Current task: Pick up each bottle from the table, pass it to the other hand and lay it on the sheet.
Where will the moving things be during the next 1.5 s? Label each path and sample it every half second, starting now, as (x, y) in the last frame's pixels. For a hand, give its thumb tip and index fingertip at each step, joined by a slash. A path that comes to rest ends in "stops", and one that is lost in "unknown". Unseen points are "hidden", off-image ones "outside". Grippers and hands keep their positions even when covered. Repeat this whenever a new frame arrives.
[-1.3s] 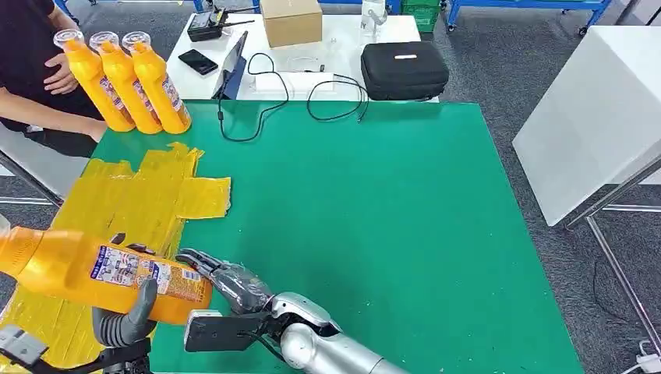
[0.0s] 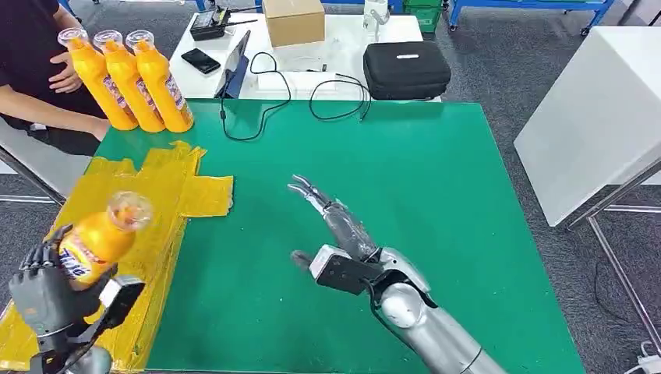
orange juice bottle: (92, 250) (107, 250) (120, 257) (130, 267)
left robot hand: (115, 270)/(69, 226) (125, 273)/(90, 226) (136, 279)/(110, 230) (147, 288)/(129, 238)
right robot hand: (293, 255)/(288, 186) (307, 246)/(292, 184) (313, 244)/(294, 186) (314, 247)/(295, 188)

